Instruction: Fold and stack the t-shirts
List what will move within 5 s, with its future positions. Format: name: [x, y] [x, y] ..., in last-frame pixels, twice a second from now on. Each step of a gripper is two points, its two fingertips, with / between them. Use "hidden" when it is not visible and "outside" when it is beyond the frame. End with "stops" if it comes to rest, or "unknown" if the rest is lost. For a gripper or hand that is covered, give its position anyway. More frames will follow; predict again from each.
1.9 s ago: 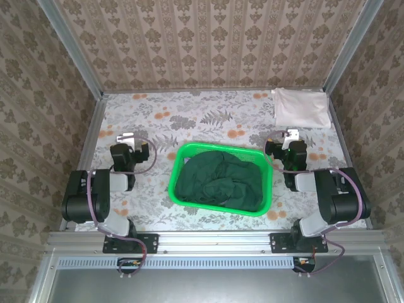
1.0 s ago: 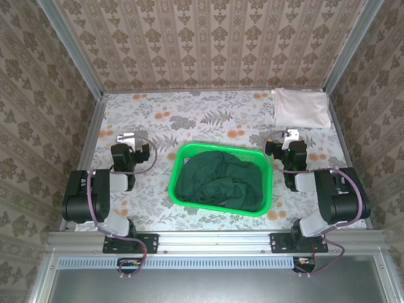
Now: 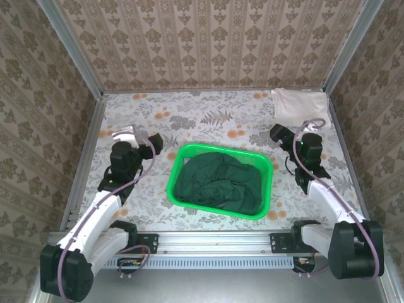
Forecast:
green plastic basket: [220, 181] [219, 181] [216, 180] [212, 175] [211, 169] [204, 159] [162, 147] [118, 136] [107, 122] [106, 114] [106, 112]
dark green t-shirt: [218, 183] [218, 183] [215, 182] [211, 177] [210, 172] [207, 155] [229, 152] [252, 151] [240, 156] stops
purple t-shirt: [205, 177] [204, 177] [201, 176] [196, 173] hidden [188, 161] [155, 153] [120, 145] [109, 129] [107, 122] [107, 121]
robot's left gripper: [135, 139]/[156, 134] [162, 161]/[184, 163] [165, 165]/[176, 165] [166, 162]/[170, 162] [166, 163]/[168, 163] [155, 162]/[157, 162] [126, 164]/[128, 162] [99, 172]/[100, 170] [90, 154]/[91, 152] [89, 146]/[90, 143] [96, 141]/[103, 119]
robot's right gripper: [275, 126]/[289, 135] [223, 162]/[243, 159] [232, 174]/[233, 174] [230, 148]/[238, 147] [223, 182]/[231, 179] [235, 137]/[236, 137] [300, 95]/[301, 95] [259, 132]/[260, 132] [230, 152]/[231, 152] stops

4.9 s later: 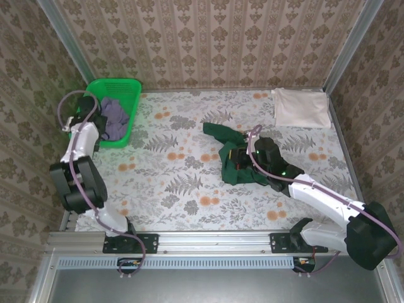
dark green t-shirt: [240, 156] [248, 155] [252, 155] [252, 155] [252, 155] [252, 155] [252, 155] [252, 155] [249, 151] [230, 139] [216, 141]
robot's left gripper: [92, 145]/[98, 125] [173, 134]/[190, 124] [210, 133]/[224, 129] [200, 133]/[215, 131] [211, 133]/[211, 133] [203, 115]/[215, 113] [207, 130]/[218, 131] [207, 133]/[219, 134] [213, 134]/[213, 134] [164, 80]/[164, 80] [146, 104]/[146, 104]
robot's right gripper: [231, 152]/[231, 151] [270, 144]/[271, 145] [274, 148]/[275, 149] [274, 147]/[275, 148] [274, 148]/[274, 148] [274, 147]/[275, 148] [274, 148]/[275, 148] [274, 148]/[275, 148] [274, 148]/[275, 148] [287, 127]/[288, 127] [283, 130]/[284, 130]

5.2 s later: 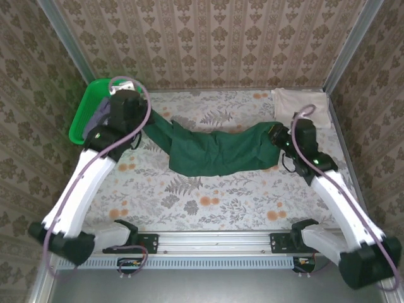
dark green t-shirt: [215, 148] [214, 151] [214, 155] [213, 155] [211, 155] [212, 154] [213, 147] [222, 141] [218, 139] stops
robot's left gripper: [140, 106]/[145, 105] [142, 138]/[159, 131] [136, 165]/[150, 159] [142, 175]/[157, 167] [138, 168]/[152, 159] [149, 156]/[164, 147] [155, 150]/[169, 144] [161, 123]/[162, 122] [158, 110]/[172, 103] [172, 147]/[184, 140] [178, 138]/[178, 138]
robot's right gripper: [275, 129]/[281, 132] [251, 146]/[264, 150] [184, 174]/[193, 172] [173, 170]/[182, 167] [179, 180]/[180, 179] [195, 151]/[196, 151] [232, 119]/[232, 119] [266, 72]/[266, 72] [286, 78]/[299, 84] [267, 131]/[282, 136] [256, 164]/[263, 168]

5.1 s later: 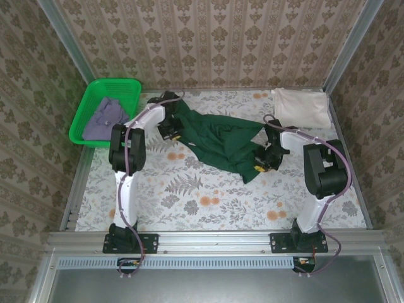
dark green t-shirt: [217, 140] [205, 141] [201, 143] [201, 143] [199, 144] [193, 146] [193, 149] [193, 153] [193, 155] [193, 155] [193, 152]
robot's left gripper: [176, 138]/[176, 138] [156, 113]/[156, 113] [148, 133]/[161, 127] [172, 163]/[185, 158] [178, 163]/[178, 163] [153, 170]/[153, 170] [137, 171]/[137, 171] [136, 154]/[147, 151] [170, 138]/[180, 136] [170, 142]/[181, 140] [164, 135]/[174, 133]
robot's right gripper: [257, 168]/[258, 169] [242, 192]/[242, 193] [236, 180]/[245, 189] [231, 140]/[241, 145] [222, 149]/[228, 152] [243, 153]/[243, 154] [274, 162]/[274, 163] [283, 155]/[292, 162] [284, 149]/[293, 155] [280, 151]/[281, 152] [277, 130]/[277, 131]

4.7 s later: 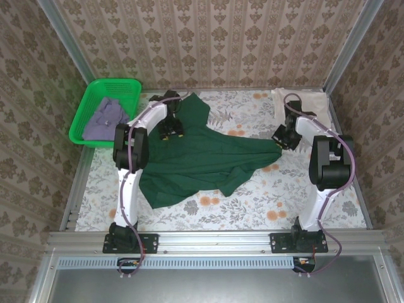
dark green t-shirt: [193, 154] [193, 149] [193, 146] [193, 146] [193, 146] [193, 146] [195, 147] [199, 151] stops
robot's left gripper: [167, 139]/[178, 137] [161, 132]/[172, 128] [156, 119]/[171, 110] [149, 134]/[167, 126] [137, 167]/[151, 161] [139, 177]/[149, 174] [138, 187]/[142, 185] [135, 187]/[139, 185] [128, 176]/[139, 171] [158, 156]/[171, 154] [161, 157]/[175, 155]
robot's right gripper: [280, 145]/[280, 145] [273, 122]/[274, 123] [269, 91]/[277, 99] [285, 98]/[296, 106] [242, 137]/[254, 138] [222, 172]/[233, 172] [238, 180]/[242, 181] [263, 181]/[270, 188] [281, 175]/[290, 186] [259, 177]/[272, 183] [264, 184]/[270, 187]

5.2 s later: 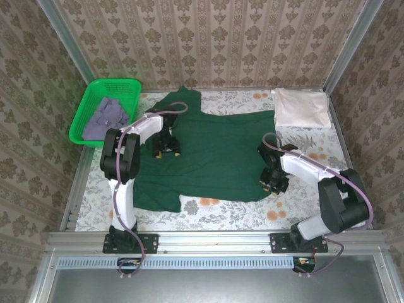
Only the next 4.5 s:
dark green t-shirt: [201, 153] [202, 153] [202, 153] [203, 148] [203, 143] [203, 141] stops
robot's left gripper: [161, 157]/[175, 155] [161, 157]/[175, 155] [163, 139]/[177, 136] [171, 131]/[182, 129] [168, 122]/[179, 116] [168, 112]/[182, 101] [159, 123]/[177, 114] [141, 166]/[158, 160] [138, 189]/[151, 181] [144, 189]/[154, 180]
robot's right gripper: [269, 190]/[273, 192] [278, 199]/[282, 202] [284, 178]/[289, 183] [261, 133]/[264, 135] [253, 106]/[263, 113] [257, 97]/[269, 107] [285, 86]/[300, 96] [303, 113]/[324, 122] [274, 179]/[286, 186] [271, 180]/[282, 186]

